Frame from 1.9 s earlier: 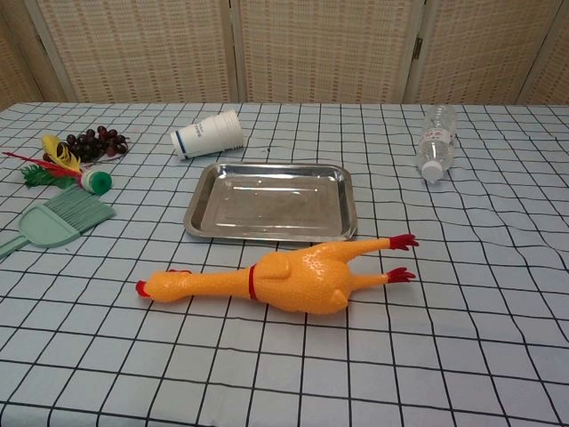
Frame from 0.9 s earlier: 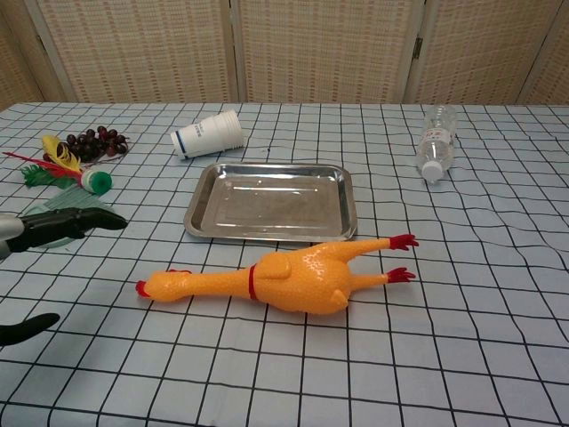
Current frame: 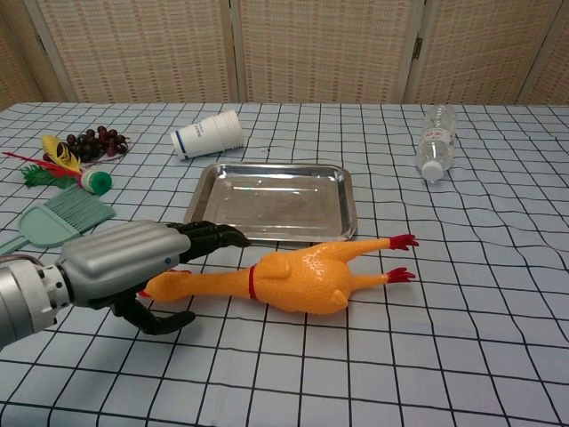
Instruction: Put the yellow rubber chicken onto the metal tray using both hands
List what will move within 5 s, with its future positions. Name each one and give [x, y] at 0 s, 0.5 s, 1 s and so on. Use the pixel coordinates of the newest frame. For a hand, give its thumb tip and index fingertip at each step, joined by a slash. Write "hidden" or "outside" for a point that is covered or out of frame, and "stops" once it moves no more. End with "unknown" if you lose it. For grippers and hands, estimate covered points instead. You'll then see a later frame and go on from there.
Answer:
yellow rubber chicken: [283, 279] [284, 275] [287, 288] [286, 289] [281, 255] [280, 226] [287, 221] [293, 222] [289, 219] [284, 211] [282, 214]
left robot hand: [195, 315]/[250, 244] [216, 318]/[263, 258] [227, 295]/[247, 276] [227, 293]/[245, 276] [220, 265]/[236, 246] [214, 240]/[231, 219] [217, 234]/[235, 213] [221, 231]/[240, 212] [218, 223]/[236, 206] [215, 214]/[231, 200] [213, 212]/[228, 199]
right robot hand: outside outside outside outside outside [567, 200]/[541, 95] [491, 218]/[440, 109] [386, 247]/[326, 149] [340, 255]/[303, 182] [332, 244]/[297, 173] [352, 263]/[283, 154]

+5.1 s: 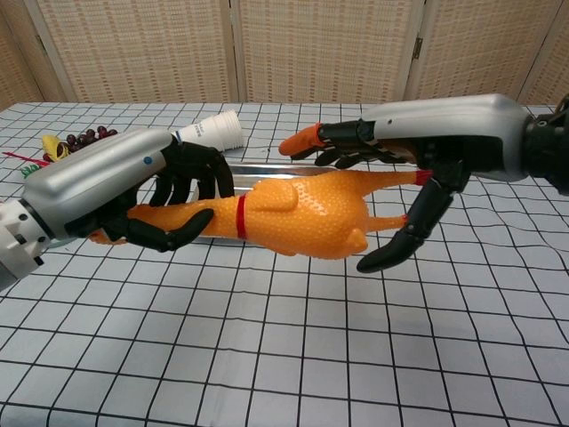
yellow rubber chicken: [281, 214] [287, 218] [282, 197] [283, 199] [260, 189] [272, 185] [259, 167] [266, 179] [276, 201] stops
left robot hand: [212, 212]/[228, 198] [217, 210]/[233, 197] [213, 201]/[229, 187] [213, 195]/[229, 181] [201, 184]/[215, 173] [227, 180]/[237, 171] [224, 163]/[231, 157] [229, 173]/[239, 157] [230, 175]/[249, 124] [230, 152]/[251, 94] outside
right robot hand: [357, 268]/[279, 149] [358, 261]/[303, 181] [335, 226]/[298, 156] [342, 229]/[302, 160] [375, 167]/[311, 44] [502, 138]/[439, 15] [516, 166]/[450, 52] [506, 171]/[442, 59] [507, 166]/[443, 50] [528, 156]/[461, 31] outside

